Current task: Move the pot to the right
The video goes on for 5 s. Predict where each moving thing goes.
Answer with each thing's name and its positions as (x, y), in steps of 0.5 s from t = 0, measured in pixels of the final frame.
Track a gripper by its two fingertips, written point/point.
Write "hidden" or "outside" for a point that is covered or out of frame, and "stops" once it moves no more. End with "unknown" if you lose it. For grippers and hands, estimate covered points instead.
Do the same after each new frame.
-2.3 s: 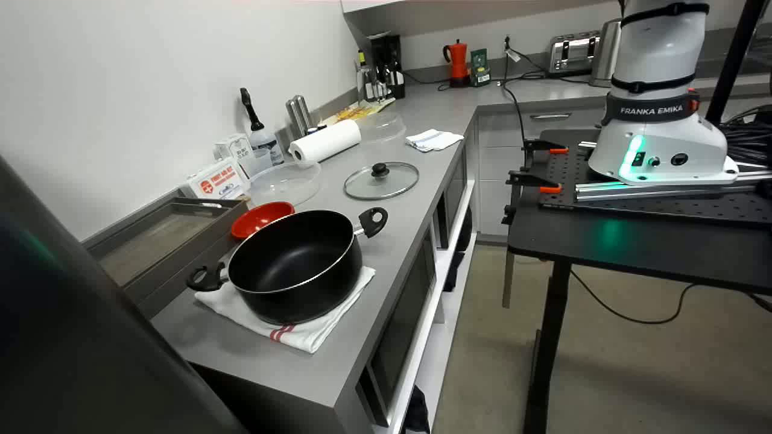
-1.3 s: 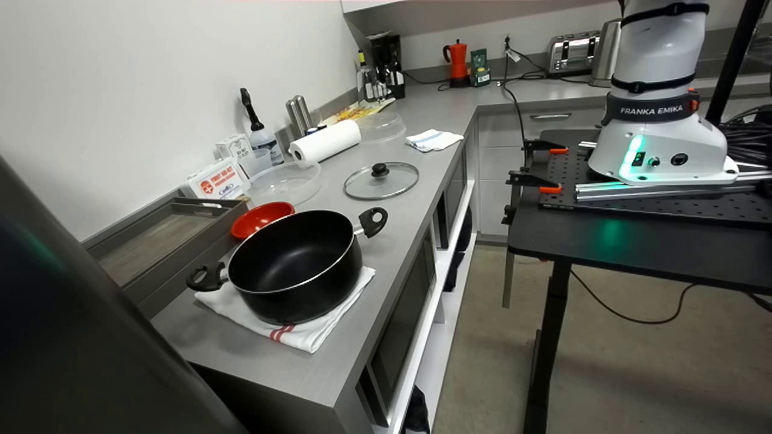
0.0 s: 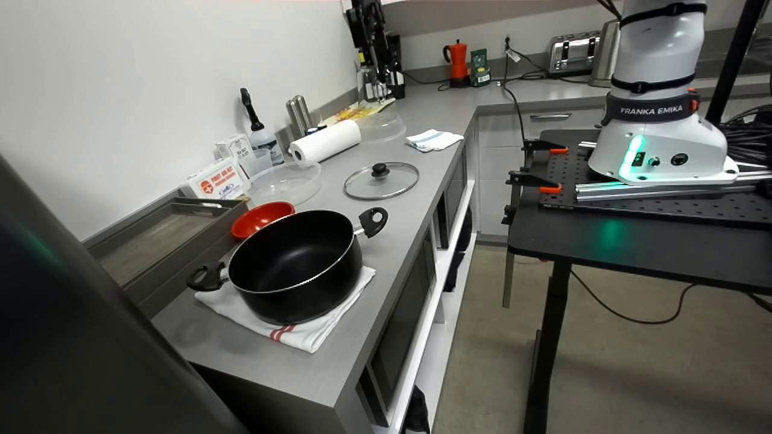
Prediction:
gripper: (381, 52)/(372, 68) (366, 87)/(361, 107) (342, 114)/(337, 135) (326, 139)/(316, 156) (335, 169)/(326, 187) (343, 194)/(335, 213) (341, 203)/(332, 223) (340, 206)/(331, 225) (335, 215)/(331, 223) (331, 219)/(331, 220) (329, 220)/(329, 221)

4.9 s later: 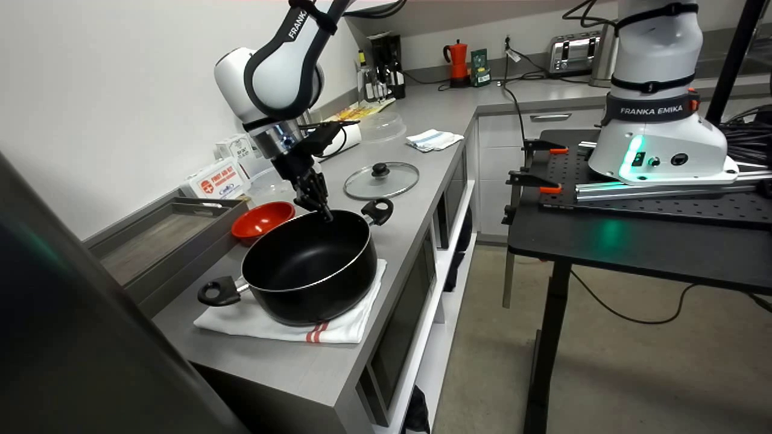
black two-handled pot: (309, 266) (293, 249) (277, 231) (274, 215) (282, 207) (290, 204) (304, 201) (324, 197) (335, 192) (345, 193) (355, 197)
gripper: (330, 220)/(330, 220) (321, 218)/(320, 219) (303, 198)/(303, 199) (304, 175)/(303, 176) (312, 171)/(311, 172) (316, 169)/(316, 170) (330, 166)/(329, 167) (347, 162)/(347, 163) (357, 156)/(357, 157) (367, 158)/(367, 159) (376, 163)/(375, 163)

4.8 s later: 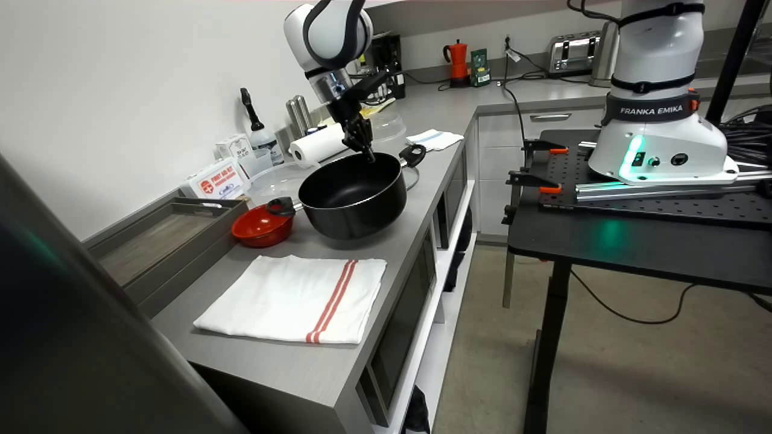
black two-handled pot: (352, 195) (359, 199) (365, 204) (370, 210) (371, 214) (367, 216) (362, 217) stops
gripper: (373, 161)/(372, 162) (379, 164)/(379, 165) (383, 167)/(383, 167) (387, 172)/(386, 173) (387, 178)/(387, 178) (384, 180)/(383, 181) (378, 181)/(378, 181) (376, 175)/(372, 182) (374, 165)/(363, 181) (367, 154)/(355, 169) (372, 119)/(360, 133)

